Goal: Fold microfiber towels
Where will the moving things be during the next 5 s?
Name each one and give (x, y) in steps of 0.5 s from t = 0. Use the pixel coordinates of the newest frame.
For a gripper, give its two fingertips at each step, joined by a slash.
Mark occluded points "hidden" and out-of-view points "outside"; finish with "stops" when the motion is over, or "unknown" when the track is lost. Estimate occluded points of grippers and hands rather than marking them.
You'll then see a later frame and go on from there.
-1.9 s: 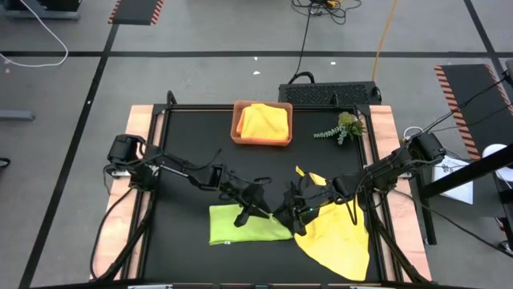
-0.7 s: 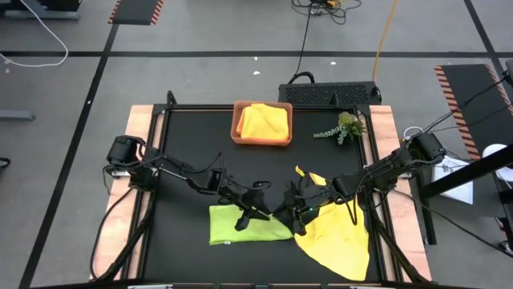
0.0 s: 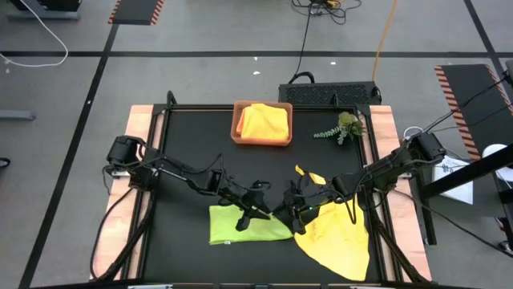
green microfiber towel: (248, 224) (248, 224) (248, 224) (244, 225) (243, 223) (243, 223) (243, 223) (250, 224) (256, 225) (257, 221) (256, 213)
left gripper: (272, 214)/(271, 219) (272, 214)/(270, 218) (270, 215)/(269, 218) (263, 221)/(262, 223) (265, 210)/(264, 213) (265, 209)/(264, 212) (266, 208)/(265, 210) (260, 207)/(259, 210) (254, 208)/(253, 211) (252, 201)/(251, 204) (250, 189)/(249, 191)
right gripper: (271, 212)/(273, 216) (270, 211)/(277, 219) (269, 211)/(277, 219) (274, 211)/(285, 219) (277, 217)/(282, 233) (281, 219)/(280, 232) (282, 222)/(279, 229) (282, 220)/(281, 223) (282, 215)/(282, 218) (281, 207)/(281, 210) (279, 196)/(279, 199)

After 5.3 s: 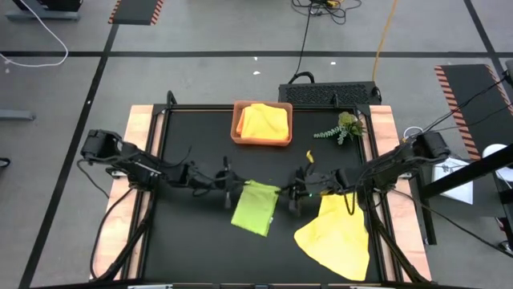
green microfiber towel: (256, 208) (254, 211) (255, 215) (256, 219) (257, 221) (257, 221) (255, 218) (253, 214) (255, 215) (255, 203) (257, 165)
left gripper: (249, 181)/(248, 184) (244, 199)/(244, 202) (242, 211)/(241, 214) (243, 213)/(242, 218) (247, 210)/(244, 218) (249, 201)/(246, 208) (255, 195)/(253, 202) (259, 192)/(257, 199) (256, 197)/(253, 203) (252, 191)/(249, 198) (243, 170)/(241, 176)
right gripper: (278, 189)/(277, 193) (270, 207)/(269, 210) (271, 220)/(269, 224) (271, 217)/(269, 224) (269, 204)/(268, 217) (269, 201)/(267, 212) (264, 200)/(262, 207) (260, 199)/(258, 204) (260, 198)/(258, 202) (261, 188)/(259, 191) (263, 153)/(262, 157)

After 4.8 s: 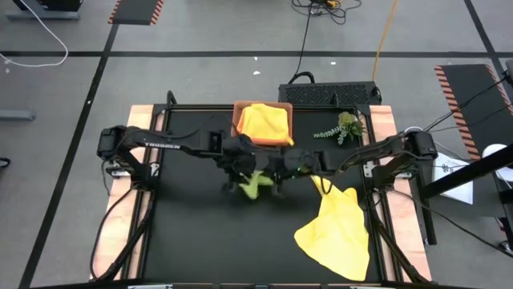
green microfiber towel: (255, 183) (260, 137) (261, 130) (261, 123) stops
left gripper: (251, 177)/(248, 184) (231, 158)/(230, 165) (231, 159)/(230, 167) (231, 160)/(230, 168) (235, 157)/(234, 165) (239, 156)/(239, 164) (231, 154)/(230, 162) (208, 152)/(207, 160) (191, 153)/(191, 161) stops
right gripper: (261, 172)/(261, 175) (265, 125)/(264, 129) (269, 116)/(267, 121) (273, 108)/(269, 113) (270, 106)/(266, 114) (258, 112)/(256, 120) (259, 114)/(256, 122) (279, 127)/(277, 133) (315, 147)/(314, 153) (323, 153)/(322, 159) (322, 156)/(321, 161)

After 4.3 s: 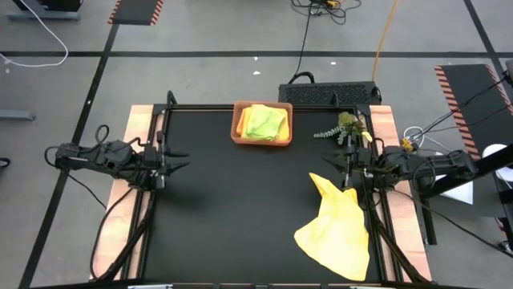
right gripper: (323, 153)/(322, 158) (322, 155)/(322, 160) (322, 157)/(321, 162) (320, 159)/(319, 164) (319, 160)/(318, 165) (318, 160)/(317, 165) (318, 160)/(317, 165) (318, 159)/(317, 164) (315, 162)/(314, 168) (306, 170)/(306, 177) (297, 177)/(298, 186)

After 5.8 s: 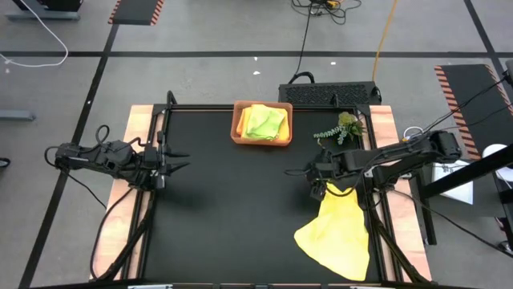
yellow microfiber towel: (337, 231) (337, 231) (335, 230) (308, 215) (272, 195) (273, 188) (274, 180) (281, 182) (283, 184) stops
left gripper: (191, 155)/(191, 163) (191, 155)/(191, 163) (191, 155)/(191, 163) (190, 154)/(190, 163) (198, 160)/(197, 169) (217, 177)/(216, 185) (237, 193)/(234, 201) (254, 201)/(252, 211) (268, 201)/(266, 219) (268, 191)/(266, 208) (257, 193)/(255, 198)
right gripper: (305, 176)/(307, 185) (309, 177)/(310, 184) (306, 178)/(307, 181) (294, 182)/(295, 186) (283, 183)/(283, 187) (282, 172)/(282, 175) (281, 160)/(281, 163) (281, 158)/(281, 161) (281, 159)/(281, 162) stops

